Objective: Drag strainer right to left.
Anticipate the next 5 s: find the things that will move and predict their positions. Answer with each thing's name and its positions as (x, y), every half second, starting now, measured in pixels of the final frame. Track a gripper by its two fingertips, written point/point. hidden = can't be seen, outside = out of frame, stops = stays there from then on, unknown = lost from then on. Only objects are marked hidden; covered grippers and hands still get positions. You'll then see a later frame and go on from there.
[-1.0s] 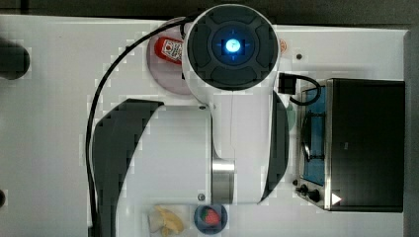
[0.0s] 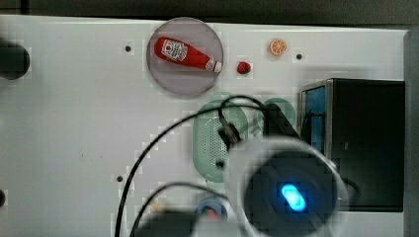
green oval strainer: (220, 141) (220, 141) (220, 141) (220, 141) (215, 140) (203, 137) (181, 138) (158, 140) (134, 138) (107, 134) (88, 137)
robot gripper: (232, 161)/(273, 161) (207, 130)/(239, 130) (201, 132)/(227, 132) (201, 136)/(215, 136) (196, 135)/(203, 135) (184, 135)/(190, 135) (163, 134)/(169, 134) (141, 133)/(147, 133) (118, 129)/(125, 129) (99, 128)/(106, 128) (73, 132)/(80, 132)

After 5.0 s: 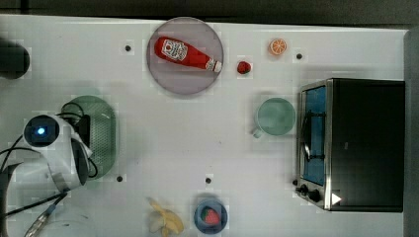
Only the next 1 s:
robot gripper: (73, 132)/(79, 132) (76, 123)/(91, 123) (80, 114)/(102, 114)

